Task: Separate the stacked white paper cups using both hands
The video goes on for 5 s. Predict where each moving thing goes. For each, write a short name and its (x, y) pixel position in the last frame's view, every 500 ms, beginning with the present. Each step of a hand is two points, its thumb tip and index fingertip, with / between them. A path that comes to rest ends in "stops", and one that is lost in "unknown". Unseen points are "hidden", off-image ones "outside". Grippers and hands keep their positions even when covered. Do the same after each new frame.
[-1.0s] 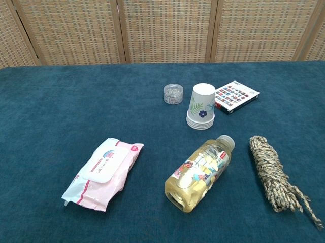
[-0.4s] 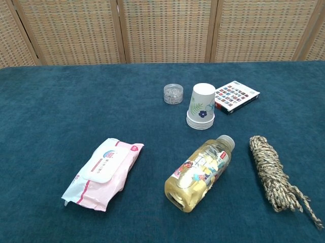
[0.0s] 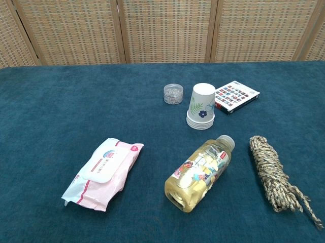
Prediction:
white floral paper cup: (202, 103) (202, 103) (202, 103) (202, 103) (202, 103) (205, 105) (206, 80) (209, 40) (203, 13) (199, 16) (198, 24)
stack of white paper cups: (201, 108) (201, 108) (201, 108) (201, 108) (201, 108) (203, 109) (203, 84) (204, 44) (195, 17) (191, 20) (190, 29)
left robot hand: outside outside outside outside outside outside outside outside outside (31, 102)/(29, 51) (83, 92)/(85, 60)
right robot hand: outside outside (255, 67)/(229, 24) (215, 89)/(192, 59) (219, 107)/(197, 83) (217, 108)/(203, 89) (217, 86)/(211, 60) (222, 46)/(223, 22) (219, 18)/(222, 0) (213, 21)/(219, 0) (214, 31)/(219, 0)

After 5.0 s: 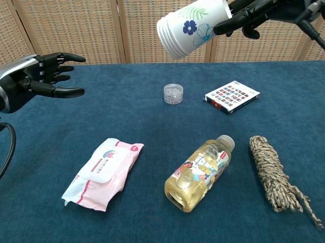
white floral paper cup: (198, 24) (201, 32) (192, 46) (192, 49) (191, 51) (192, 53) (194, 54) (194, 55) (198, 55) (214, 49) (243, 49)
stack of white paper cups: (190, 29) (193, 36) (185, 50) (185, 53) (184, 55) (186, 57) (187, 58) (188, 59) (183, 62) (157, 67) (117, 80)
left robot hand: (83, 92)/(85, 60) (110, 75)/(113, 58) (129, 69)/(127, 56) (140, 65)/(138, 56) (148, 77)/(147, 66) (157, 75)/(156, 66) (164, 75)/(162, 67) (169, 73)/(166, 65) (167, 74)/(163, 65) (145, 77)/(141, 66) (108, 86)/(103, 72)
right robot hand: (214, 31)/(219, 0) (216, 41)/(222, 5) (208, 53)/(213, 19) (208, 56)/(212, 23) (207, 59)/(211, 25) (208, 60)/(211, 27) (209, 62)/(213, 29) (209, 62)/(213, 29) (212, 63)/(217, 30) (228, 58)/(235, 23) (257, 57)/(262, 24)

